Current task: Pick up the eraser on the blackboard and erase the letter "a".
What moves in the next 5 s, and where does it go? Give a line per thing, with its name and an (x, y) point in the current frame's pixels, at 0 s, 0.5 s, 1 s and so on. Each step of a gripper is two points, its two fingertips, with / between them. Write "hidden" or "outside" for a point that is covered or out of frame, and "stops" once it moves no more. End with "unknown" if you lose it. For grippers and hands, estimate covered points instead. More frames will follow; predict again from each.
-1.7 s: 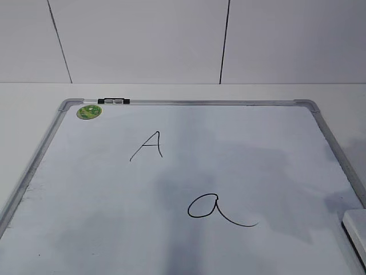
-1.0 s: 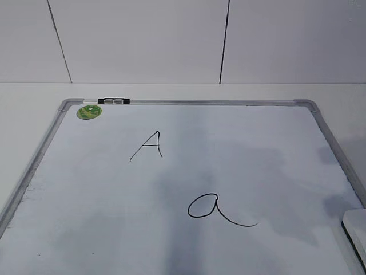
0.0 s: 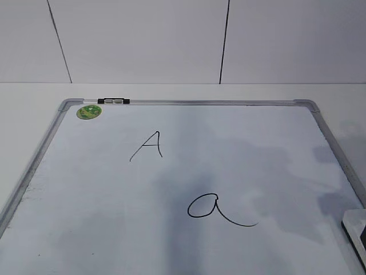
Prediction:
white board eraser: (365, 245) (365, 245) (365, 245) (365, 245) (365, 242) (365, 233) (365, 228) (365, 227) stops

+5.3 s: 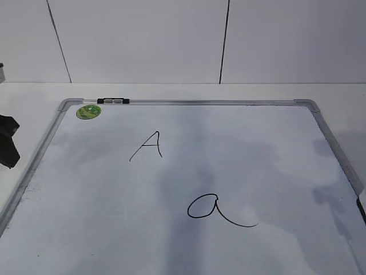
white board eraser: (365, 222) (365, 218) (365, 213) (365, 209) (365, 208) (348, 210) (299, 207) (261, 202) (252, 204) (211, 216) (192, 223)
left gripper: (10, 168)/(14, 166) (12, 175)/(19, 173) (15, 182)/(25, 180) (17, 188)/(29, 186) stops
right gripper: outside outside outside (365, 230)/(365, 213) (365, 230)/(365, 213) (339, 224)/(355, 208) (277, 212)/(317, 197) (240, 208)/(276, 192) (232, 212)/(267, 194) (193, 227)/(227, 207) (176, 237)/(209, 215)

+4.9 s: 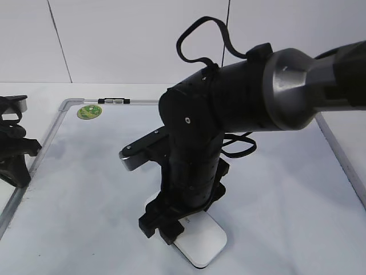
white board eraser: (186, 229) (227, 195) (228, 195) (210, 211) (204, 212) (267, 195) (322, 181) (346, 171) (339, 163) (337, 162) (335, 165)
right gripper: (169, 243)/(203, 221) (209, 205)/(243, 186) (210, 205)/(243, 186) (193, 223)/(226, 202) (187, 227)/(221, 203) (247, 205)/(285, 186) (301, 185)/(340, 175) (326, 172)/(365, 168) (319, 165)/(360, 161) (318, 165)/(359, 160) (317, 166)/(359, 163)

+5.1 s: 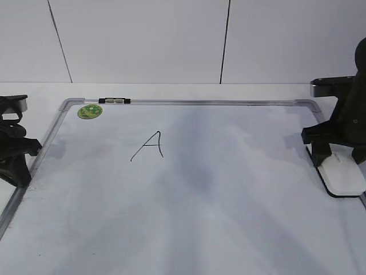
left gripper: (18, 187)/(27, 184) (18, 187)/(27, 184) (15, 175)/(23, 173) (8, 147)/(14, 144) (0, 120)/(2, 117) outside outside outside outside outside outside
right gripper: (317, 166)/(359, 164) (324, 157)/(363, 155) (336, 149)/(365, 147) (355, 145)/(365, 143) outside outside outside outside outside outside outside

